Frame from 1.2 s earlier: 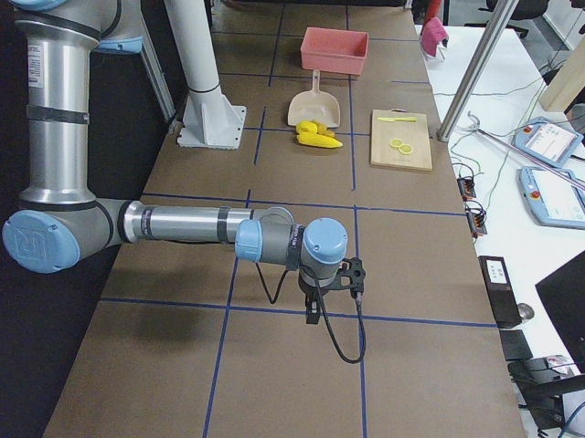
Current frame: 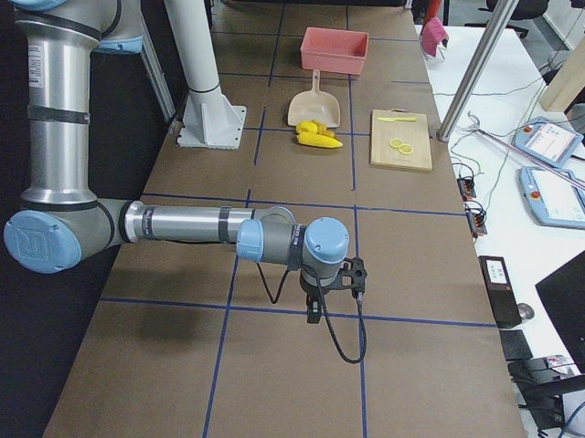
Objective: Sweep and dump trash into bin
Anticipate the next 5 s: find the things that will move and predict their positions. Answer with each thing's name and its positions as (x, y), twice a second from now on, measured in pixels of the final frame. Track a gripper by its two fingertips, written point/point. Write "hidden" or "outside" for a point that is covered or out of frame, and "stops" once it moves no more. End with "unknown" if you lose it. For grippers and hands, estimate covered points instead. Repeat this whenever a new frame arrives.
robot's left gripper: outside outside outside outside/(341, 5) (354, 9)/(343, 16) (353, 19)/(340, 26) (352, 28)/(338, 35) (351, 32)/(336, 39) (350, 34)/(335, 41) stops
robot's right gripper: (312, 282)/(311, 314) (313, 278)/(313, 311) (315, 274)/(316, 306) (322, 263)/(323, 295) (326, 241)/(324, 270) (310, 229)/(305, 256) (291, 223)/(286, 248) (281, 228)/(278, 251) (277, 233)/(274, 255) (276, 241)/(274, 251) (277, 239)/(276, 246)

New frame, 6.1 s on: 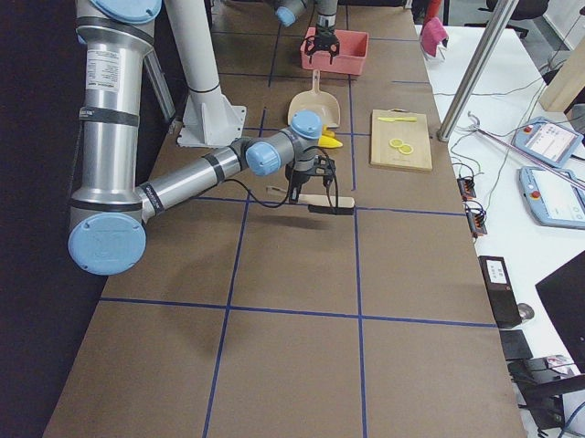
beige hand brush with black bristles: (317, 201) (318, 196) (319, 191) (319, 190) (319, 188) (317, 182) (316, 176) (314, 170) (311, 164) (309, 158) (306, 152)
robot's left gripper: (329, 66)/(310, 66) (325, 78)/(306, 77) (324, 83)/(305, 82) (322, 87)/(305, 86) (322, 88)/(306, 87) (321, 85)/(315, 85) stops
robot's right gripper: (294, 196)/(293, 203) (295, 190)/(294, 196) (296, 186)/(295, 192) (296, 184)/(295, 190) (296, 184)/(294, 190) (295, 183)/(294, 189) (295, 179)/(294, 185) (292, 162)/(290, 168) (292, 152)/(291, 158) (290, 148)/(289, 153) (287, 150)/(286, 154)

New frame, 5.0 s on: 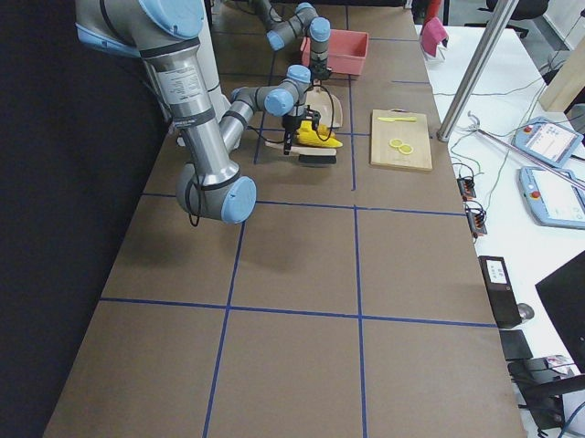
beige hand brush with black bristles: (306, 152) (306, 145) (305, 138) (304, 133) (303, 131) (302, 129) (302, 124) (304, 117) (306, 115) (309, 112) (313, 103)
yellow toy corn cob: (319, 141) (320, 137) (321, 133) (322, 130) (322, 127) (323, 125) (322, 119) (321, 114) (318, 114) stops
round yellow toy food: (306, 129) (306, 122) (305, 116) (304, 111) (305, 110) (305, 109) (306, 107) stops
orange-brown toy ginger piece: (323, 130) (324, 126) (325, 122) (326, 119) (326, 117) (327, 115) (328, 111) (329, 108) hidden hidden hidden
robot's right gripper: (287, 150)/(286, 154) (283, 148)/(283, 152) (283, 140)/(283, 144) (286, 131)/(286, 135) (285, 128)/(285, 132) (282, 127)/(282, 131) (284, 122)/(284, 126) (285, 115)/(286, 119) (287, 112)/(288, 115) (290, 110)/(290, 114) (294, 103)/(294, 107)

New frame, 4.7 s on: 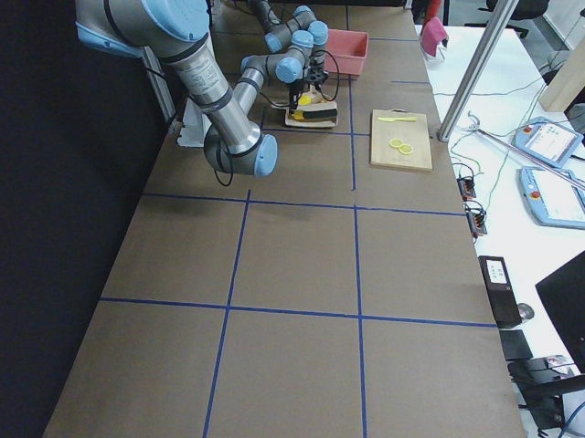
beige hand brush with black bristles: (310, 110) (316, 99) (323, 107) (330, 117) (337, 130) (343, 147) (350, 164) (350, 166) (349, 167) (342, 182) (335, 196)
beige dustpan: (313, 106) (313, 105) (326, 90) (340, 74) (350, 53) (353, 28) (356, 3) (349, 1) (341, 1) stops
yellow toy corn cob: (314, 114) (314, 113) (327, 97) (341, 80) (350, 58) (352, 31) (354, 5) (345, 2) (335, 1) (330, 4) (326, 9)
round yellow toy food: (304, 101) (302, 105) (313, 90) (325, 72) (332, 62) hidden hidden hidden hidden hidden hidden
orange-brown toy ginger piece: hidden hidden hidden hidden (353, 60) hidden hidden hidden hidden hidden (311, 41)
robot's left gripper: (315, 89)/(309, 89) (314, 89)/(308, 89) (315, 89)/(308, 88) (325, 75)/(318, 75) (339, 42)/(333, 43) (344, 9)/(339, 11) outside outside outside outside outside
robot's right gripper: (291, 109)/(291, 113) (295, 99)/(295, 104) (296, 99)/(296, 104) (306, 113)/(306, 118) (313, 129)/(312, 134) (319, 148)/(319, 154) (323, 163)/(323, 169) (323, 165)/(323, 170) (322, 166)/(322, 172) (319, 173)/(319, 178) (310, 194)/(310, 200)

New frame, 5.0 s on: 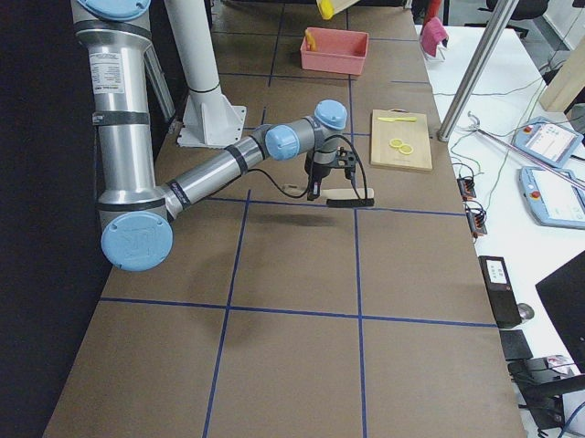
beige hand brush with black bristles: (335, 195) (330, 205) (324, 214) (317, 226) (309, 239) (302, 252) (301, 248) stops
beige dustpan: (340, 1) (339, 3) (338, 5) (338, 7) (341, 9) (343, 11) (342, 13) (340, 18) (329, 45) (318, 72) (314, 88)
yellow toy corn cob: (325, 7) (333, 26) (340, 46) (344, 55) stops
robot's left gripper: outside outside outside outside outside outside outside (327, 1)/(321, 3) (325, 28)/(318, 29) (321, 58)/(314, 58) (319, 74)/(313, 73)
robot's right gripper: (310, 193)/(310, 199) (307, 199)/(306, 205) (303, 204)/(302, 211) (289, 226)/(288, 232) (280, 244)/(280, 251) (278, 248)/(277, 255) (280, 241)/(279, 256) (285, 227)/(284, 251) (304, 220)/(302, 246) (317, 216)/(314, 243) (319, 213)/(317, 240)

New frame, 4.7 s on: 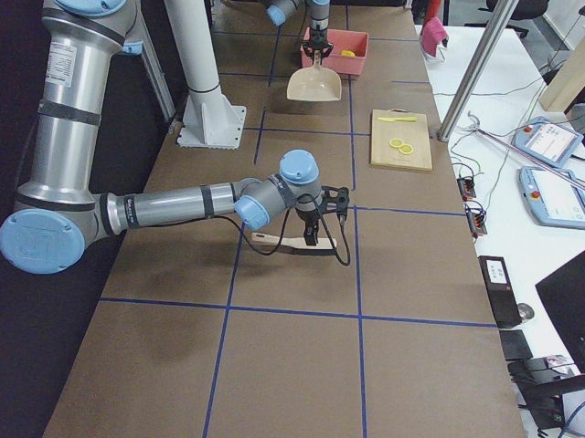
beige dustpan: (314, 82) (314, 92) (314, 101) (317, 102) (316, 105) stops
robot's left gripper: (320, 66)/(313, 66) (319, 76)/(313, 76) (320, 82)/(313, 81) (320, 83)/(314, 83) (320, 86)/(314, 85) (320, 87)/(314, 87) (322, 86)/(315, 86) (332, 74)/(314, 75) (334, 56)/(315, 59) (345, 19)/(331, 32) outside/(334, 11)
robot's right gripper: (318, 214)/(316, 241) (319, 213)/(317, 240) (326, 208)/(324, 235) (327, 208)/(326, 235) (328, 209)/(326, 236) (328, 209)/(326, 236) (328, 209)/(326, 236) (328, 209)/(327, 236) (330, 208)/(329, 235) (335, 213)/(332, 241) (329, 230)/(329, 260)

